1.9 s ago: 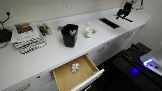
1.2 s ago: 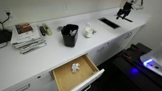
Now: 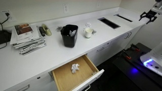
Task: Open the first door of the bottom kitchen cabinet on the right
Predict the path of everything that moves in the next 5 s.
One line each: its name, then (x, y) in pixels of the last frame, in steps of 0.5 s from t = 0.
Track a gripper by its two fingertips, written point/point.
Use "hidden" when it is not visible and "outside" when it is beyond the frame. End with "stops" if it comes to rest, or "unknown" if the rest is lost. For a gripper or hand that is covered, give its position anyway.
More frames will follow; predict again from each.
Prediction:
gripper: (146, 24)/(139, 21) (148, 32)/(142, 28) (147, 32)/(141, 29) (151, 35)/(146, 30) (149, 36)/(147, 32) (143, 36)/(143, 33) (139, 37)/(139, 34) (137, 37)/(138, 34) (133, 38)/(135, 35) (132, 37)/(133, 35) (131, 36)/(132, 34)

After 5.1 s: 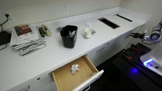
white cabinet door: (128, 40) (128, 40) (128, 40) (128, 40) (128, 40) (129, 40) (130, 41) (132, 42) (136, 43) (140, 43) (140, 43)
gripper: (130, 36)/(132, 34) (129, 35)/(131, 34) (129, 35)/(131, 34) (129, 35)/(130, 34) (128, 35)/(128, 35) (129, 36)/(130, 36) (133, 38)/(133, 37) (138, 40)/(138, 39) (144, 42)/(144, 41) (149, 42)/(149, 42) (153, 42)/(152, 39)

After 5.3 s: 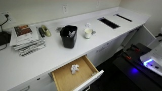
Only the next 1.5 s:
gripper: (158, 41)/(155, 37) outside/(161, 34) outside/(161, 29) outside/(161, 24)

